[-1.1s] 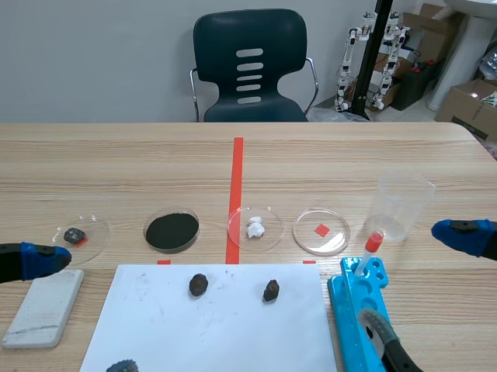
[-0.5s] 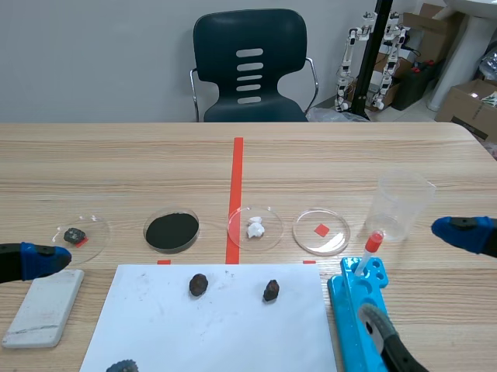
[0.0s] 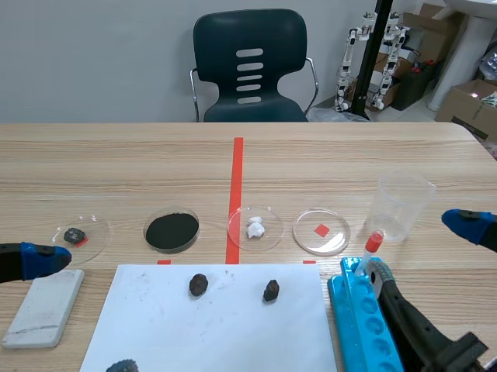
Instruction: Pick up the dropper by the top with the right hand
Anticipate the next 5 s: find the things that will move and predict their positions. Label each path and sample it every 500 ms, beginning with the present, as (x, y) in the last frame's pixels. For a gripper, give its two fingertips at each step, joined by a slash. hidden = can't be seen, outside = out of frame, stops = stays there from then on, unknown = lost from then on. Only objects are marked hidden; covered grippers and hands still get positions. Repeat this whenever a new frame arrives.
robot's right gripper: (375, 271)/(445, 224) (371, 254)/(432, 218) (340, 242)/(397, 206) (340, 260)/(392, 228) (342, 263)/(394, 231) (343, 264)/(394, 231) (344, 264)/(396, 232) (344, 264)/(396, 231) (353, 258)/(388, 236) (363, 252)/(378, 242) (366, 250)/(375, 244)

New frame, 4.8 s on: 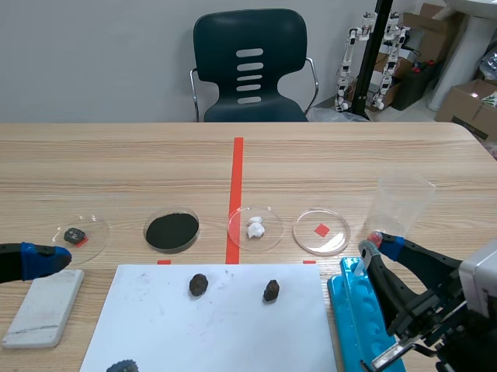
dropper with red bulb: (366, 257) (366, 257) (366, 255) (375, 270) (383, 284) (390, 296) (386, 297) (385, 294) stops
robot's right gripper: (366, 250)/(375, 244) (366, 250)/(375, 244) (368, 246)/(377, 241) (387, 210)/(397, 205) (398, 230)/(410, 220) (383, 298)/(395, 283) (384, 294)/(396, 280) (385, 293)/(397, 278) (387, 289)/(399, 275) stops

